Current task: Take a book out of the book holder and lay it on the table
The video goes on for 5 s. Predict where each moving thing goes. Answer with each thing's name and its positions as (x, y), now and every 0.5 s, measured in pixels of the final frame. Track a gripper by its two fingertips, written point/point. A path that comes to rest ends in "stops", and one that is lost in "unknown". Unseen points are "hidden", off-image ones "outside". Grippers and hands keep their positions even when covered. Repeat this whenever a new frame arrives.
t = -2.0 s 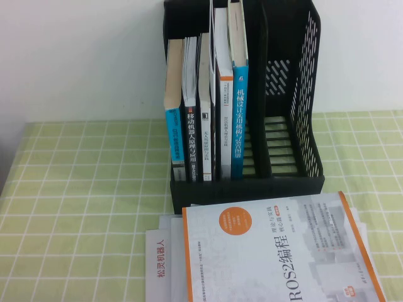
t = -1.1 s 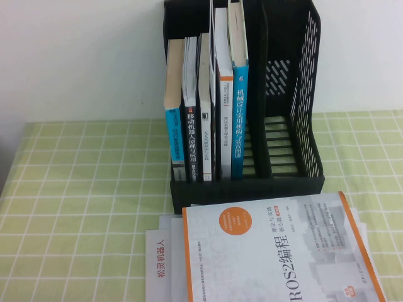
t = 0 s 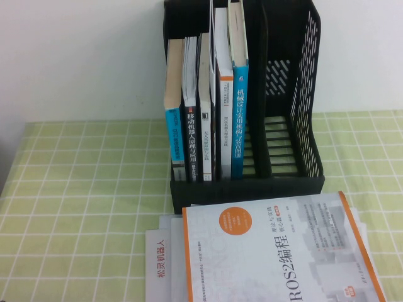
robot's left gripper: outside outside outside outside outside outside (78, 153)/(78, 153) (234, 67)/(234, 67) (258, 71)/(258, 71) (254, 70)/(254, 70) (254, 77)/(254, 77)
robot's right gripper: outside outside outside outside outside outside outside outside outside (315, 108)/(317, 106) (268, 107)/(280, 97)

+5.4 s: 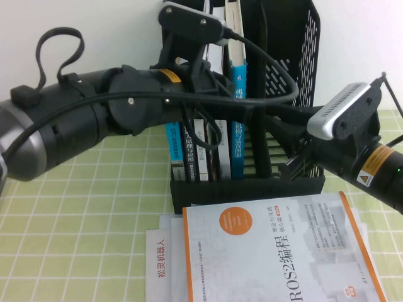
yellow book with teal spine: (237, 93) (237, 93) (239, 91) (240, 90) (244, 89) (253, 89) (256, 87) (260, 72) (303, 36) (304, 60) (260, 130)
robot's left gripper: (233, 89)/(233, 89) (226, 88)/(226, 88) (226, 88)/(226, 88) (225, 89)/(225, 89) (224, 91)/(224, 91) (224, 91)/(224, 91) (223, 92)/(223, 92) (217, 65)/(217, 65) (203, 25)/(203, 25) outside outside
robot's right gripper: (265, 119)/(277, 110) (243, 96)/(258, 85) (234, 110)/(250, 101) (236, 109)/(250, 101) (243, 103)/(258, 96) (256, 114)/(273, 107) (252, 110)/(265, 106) (258, 80)/(272, 76) outside outside (273, 65)/(284, 39)

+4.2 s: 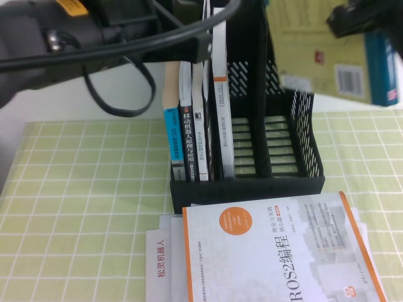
yellow book with teal spine: (330, 19) (286, 88) (242, 157) (244, 170) (245, 182) (245, 194) (254, 224) (268, 249) stops
robot's left gripper: (195, 11)/(195, 11) outside outside outside outside outside outside outside outside outside (29, 259)/(29, 259)
robot's right gripper: outside outside (255, 154)/(257, 129) (245, 183)/(246, 164) (240, 197)/(240, 179) (240, 196)/(241, 176) (226, 226)/(229, 198) (283, 70)/(284, 68) outside outside outside

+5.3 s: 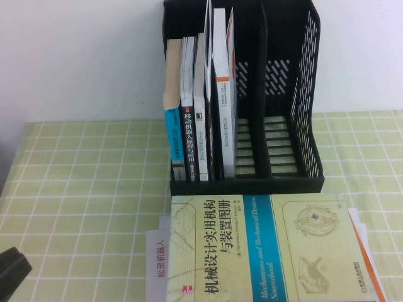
robot's left gripper: (29, 259)/(29, 259) outside outside stops

